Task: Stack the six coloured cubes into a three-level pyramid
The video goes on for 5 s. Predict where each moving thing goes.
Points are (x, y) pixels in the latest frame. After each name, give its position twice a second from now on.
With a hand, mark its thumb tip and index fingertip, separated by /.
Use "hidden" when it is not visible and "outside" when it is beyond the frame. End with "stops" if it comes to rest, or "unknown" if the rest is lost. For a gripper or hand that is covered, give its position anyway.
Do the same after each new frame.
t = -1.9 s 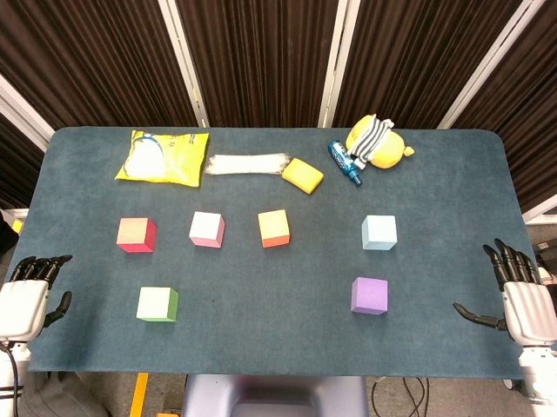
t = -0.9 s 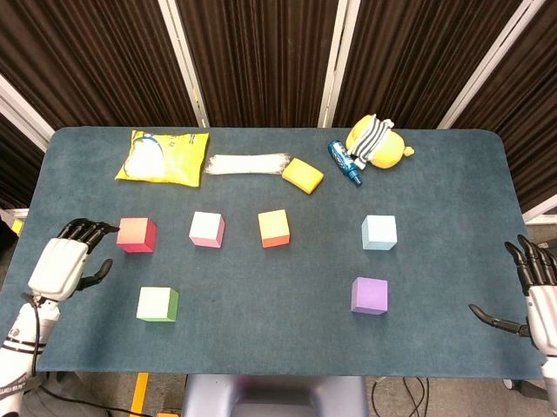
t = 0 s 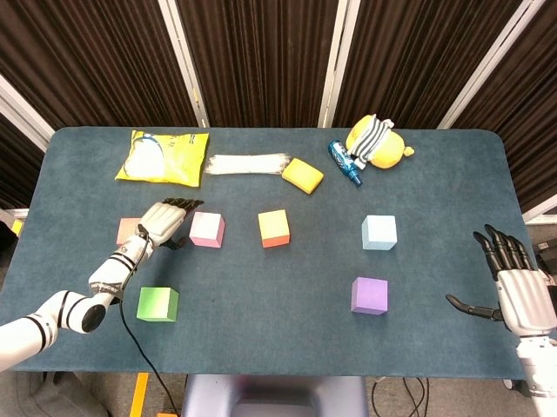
pink cube: (207, 229) (207, 229) (216, 228) (241, 228) (249, 227) (250, 228) stops
left robot hand: (184, 240)/(203, 202) (196, 243)/(212, 206) (207, 240)/(220, 209) (232, 240)/(245, 209) (242, 238)/(255, 208) (244, 239)/(256, 209) (246, 240)/(257, 209) (247, 241)/(258, 210) (247, 242)/(259, 209) (242, 243)/(256, 203) (210, 231)/(221, 186)
right robot hand: (446, 296)/(474, 233) (446, 295)/(473, 232) (449, 296)/(478, 234) (455, 299)/(487, 238) (463, 301)/(497, 241) (466, 302)/(500, 242) (468, 302)/(503, 243) (470, 302)/(505, 243) (471, 302)/(507, 243) (464, 300)/(495, 240) (425, 277)/(437, 218)

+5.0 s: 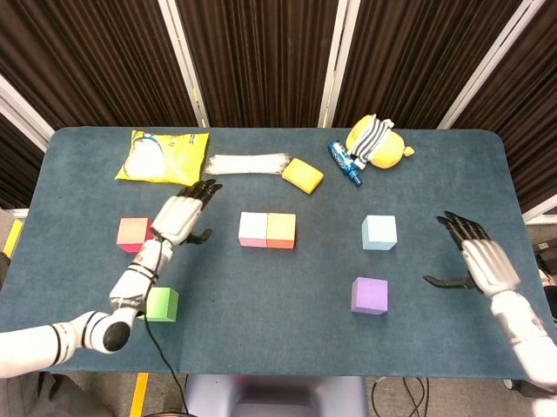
light blue cube: (379, 233) (379, 233) (379, 233) (370, 231) (337, 223) (316, 230) (308, 230) (307, 229) stops
left robot hand: (210, 231)/(221, 186) (199, 241)/(211, 197) (192, 247)/(203, 203) (189, 247)/(199, 203) (185, 251)/(196, 207) (185, 253)/(196, 211) stops
right robot hand: (425, 277)/(437, 218) (400, 260)/(404, 209) (383, 249)/(383, 206) (371, 246)/(374, 210) (339, 238)/(341, 201) (316, 243)/(319, 208) (308, 244)/(311, 207) (307, 243)/(310, 207) (304, 244)/(308, 207) (302, 246)/(302, 203) (321, 243)/(319, 195)

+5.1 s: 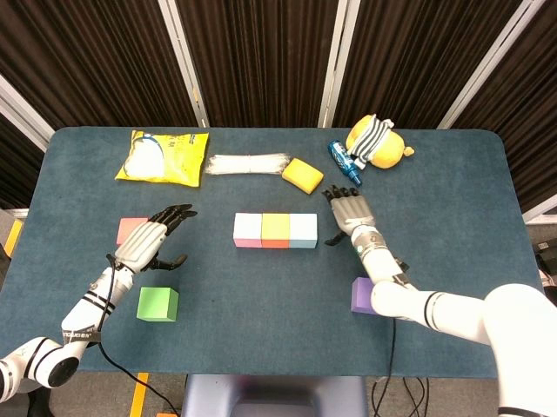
red cube: (137, 235) (137, 235) (137, 235) (137, 235) (137, 235) (139, 233) (159, 222) (206, 209) (237, 215) (248, 216) (255, 219)
left robot hand: (185, 255)/(197, 213) (183, 255)/(193, 213) (176, 255)/(186, 213) (139, 257)/(147, 211) (125, 252)/(135, 210) (133, 249)/(140, 212) (152, 234)/(156, 202) (197, 222)/(203, 186) (230, 227)/(238, 192) (242, 228)/(249, 193) (249, 232)/(255, 196)
right robot hand: (326, 242)/(324, 193) (320, 233)/(321, 184) (313, 234)/(311, 186) (372, 237)/(371, 178) (421, 274)/(427, 208) (428, 278)/(435, 213) (430, 278)/(438, 213) (433, 277)/(442, 213) (438, 279)/(449, 214) (441, 279)/(453, 215) (444, 280)/(456, 215)

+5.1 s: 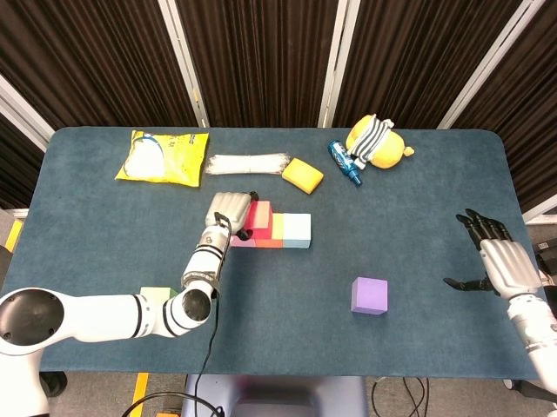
left robot hand: (251, 233)/(257, 196) (251, 232)/(258, 196) (251, 231)/(258, 195) (251, 232)/(258, 193) (251, 233)/(259, 189) (252, 234)/(261, 191) (244, 233)/(253, 188) (225, 224)/(234, 175) (188, 228)/(194, 180) (166, 262)/(177, 220) (165, 272)/(175, 230)
right robot hand: (444, 280)/(457, 215) (446, 280)/(459, 216) (447, 281)/(461, 217) (448, 281)/(462, 217) (448, 281)/(462, 217) (449, 281)/(463, 218) (446, 283)/(459, 219) (439, 288)/(449, 223) (412, 312)/(406, 246) (387, 325)/(375, 263) (367, 319)/(361, 262)

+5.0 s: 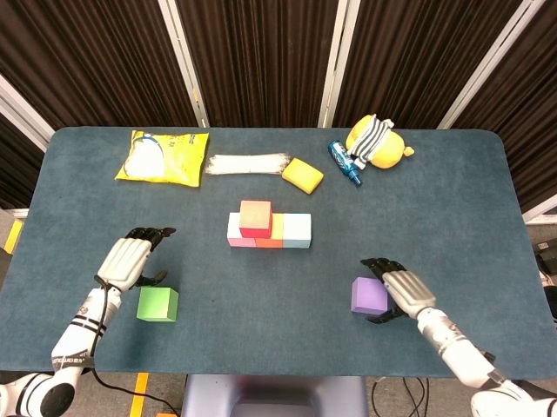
purple cube: (369, 295) (369, 295) (369, 279) (353, 236) (319, 211) (299, 215) (290, 217) stops
right robot hand: (367, 319)/(361, 262) (365, 314)/(362, 267) (366, 296)/(365, 256) (352, 253)/(348, 213) (320, 227)/(314, 187) (300, 230)/(294, 192) (291, 231)/(286, 193) (290, 232)/(283, 191) (292, 234)/(283, 186) (298, 235)/(290, 194) (297, 231)/(293, 192)

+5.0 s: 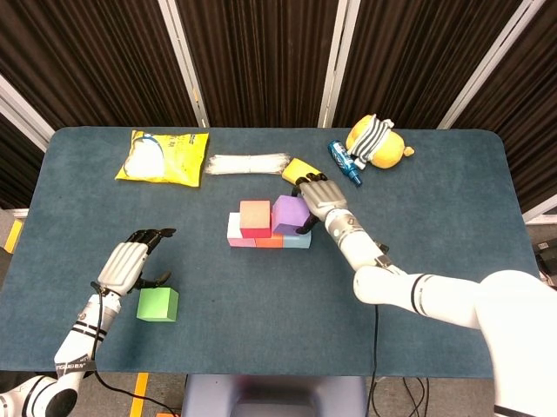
left robot hand: (170, 273)/(175, 230) (169, 274)/(174, 231) (169, 275)/(174, 231) (169, 275)/(174, 232) (169, 276)/(175, 233) (169, 276)/(174, 232) (170, 276)/(176, 231) (176, 270)/(184, 230) (196, 266)/(210, 227) (214, 259)/(232, 218) (220, 257)/(237, 217)
right robot hand: (297, 231)/(293, 192) (297, 233)/(291, 195) (296, 233)/(290, 196) (295, 234)/(288, 196) (296, 234)/(288, 196) (294, 234)/(287, 196) (294, 236)/(282, 188) (315, 229)/(309, 176) (317, 220)/(314, 168) (306, 216)/(306, 168) (304, 217)/(304, 169)

